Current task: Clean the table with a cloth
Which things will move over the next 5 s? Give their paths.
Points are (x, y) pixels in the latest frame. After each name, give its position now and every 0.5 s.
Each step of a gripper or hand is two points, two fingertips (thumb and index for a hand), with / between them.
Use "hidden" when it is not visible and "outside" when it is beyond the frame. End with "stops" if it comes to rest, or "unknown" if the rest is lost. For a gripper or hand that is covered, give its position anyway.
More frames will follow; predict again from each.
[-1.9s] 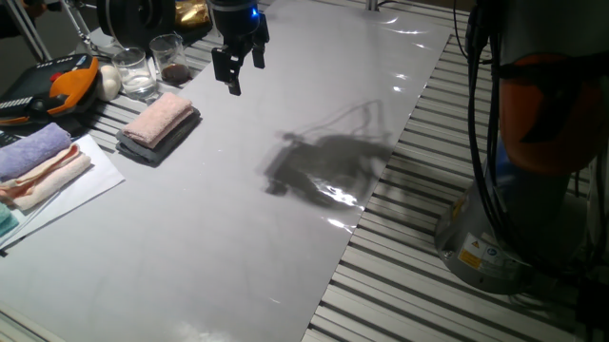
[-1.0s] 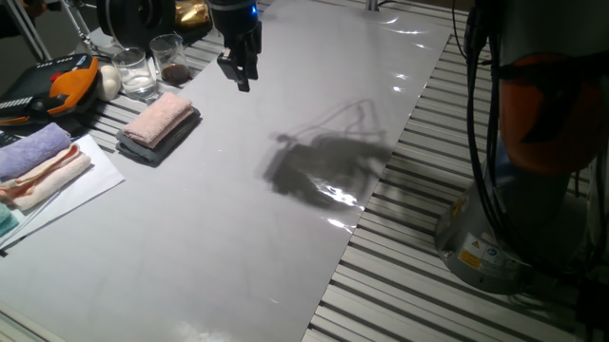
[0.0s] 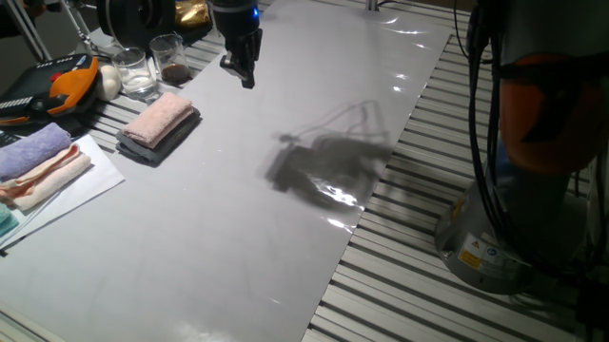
gripper: (248, 85)/(248, 85) (247, 92)/(247, 92) (246, 97)/(246, 97) (242, 94)/(242, 94) (238, 90)/(238, 90) (236, 90)/(236, 90) (234, 87)/(234, 87) (229, 85)/(229, 85) stops

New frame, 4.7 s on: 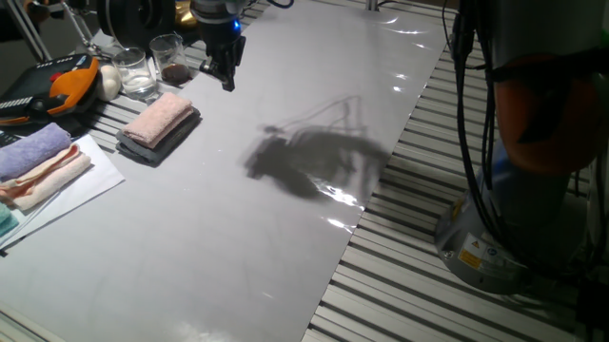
gripper: (228, 87)/(228, 87) (228, 88)/(228, 88) (220, 89)/(220, 89) (209, 90)/(209, 90) (198, 90)/(198, 90) (186, 86)/(186, 86) (185, 88)/(185, 88) (185, 93)/(185, 93) stops

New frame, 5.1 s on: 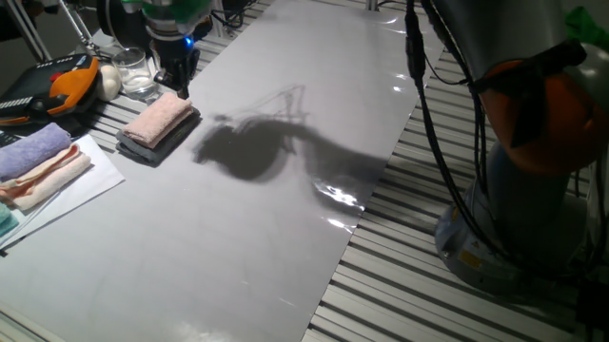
gripper: (182, 95)/(182, 95) (173, 103)/(173, 103) (163, 106)/(163, 106) (159, 107)/(159, 107) (158, 107)/(158, 107) (158, 107)/(158, 107) (158, 107)/(158, 107) (158, 107)/(158, 107) (158, 108)/(158, 108) (157, 110)/(160, 108) (150, 113)/(162, 102)

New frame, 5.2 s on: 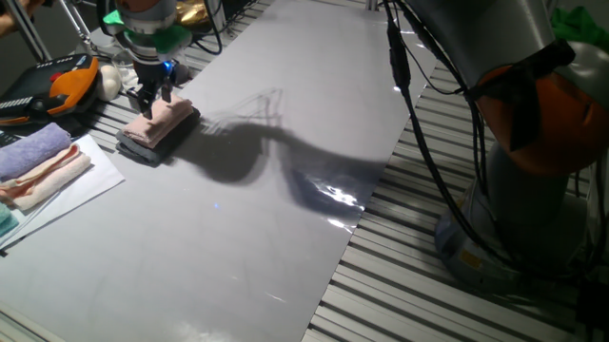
gripper: (147, 115)/(164, 101) (142, 118)/(167, 97) (141, 119)/(166, 99) (142, 122)/(166, 102) (143, 126)/(167, 106) (144, 133)/(168, 113) (144, 136)/(168, 116) (146, 136)/(166, 120) (147, 136)/(165, 120) (150, 134)/(161, 124) (154, 132)/(158, 127)

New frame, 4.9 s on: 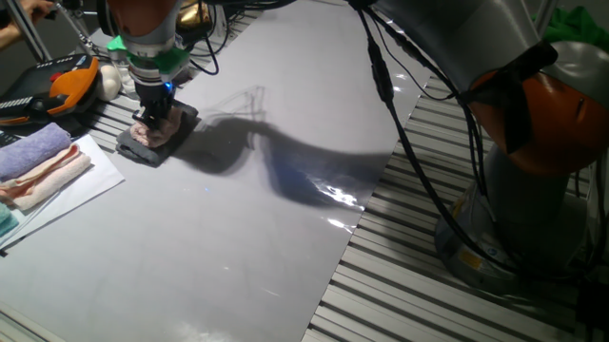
pink cloth: (156, 124) (155, 123) (154, 123) (153, 117) (152, 111) (161, 104) (170, 106) (175, 109) (176, 110) (176, 110) (182, 113)
gripper: (154, 132)/(159, 127) (153, 131)/(158, 126) (151, 126)/(156, 122) (149, 119)/(154, 114) (147, 111)/(152, 107) (157, 104)/(162, 99) (171, 111)/(176, 106) (172, 111)/(176, 107) (172, 111)/(176, 106) (172, 111)/(176, 107) (179, 115)/(183, 111)

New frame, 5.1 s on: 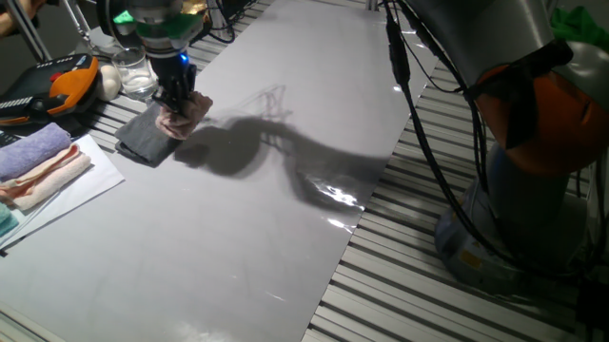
pink cloth: (184, 114) (190, 118) (194, 122) (195, 122) (196, 121) (200, 127) (205, 134) (207, 139) (207, 144) (206, 148) (205, 151)
human hand: outside outside outside outside outside (51, 7)/(62, 2) (55, 9)/(66, 4) (58, 12)/(69, 6) (59, 15)/(71, 9) stops
gripper: (179, 115)/(183, 111) (185, 118)/(190, 114) (190, 125)/(195, 120) (191, 123)/(195, 118) (194, 125)/(198, 120) (192, 127)/(196, 122) (202, 135)/(207, 130) (203, 139)/(208, 134) (203, 142)/(207, 137) (202, 147)/(206, 142) (199, 153)/(204, 148)

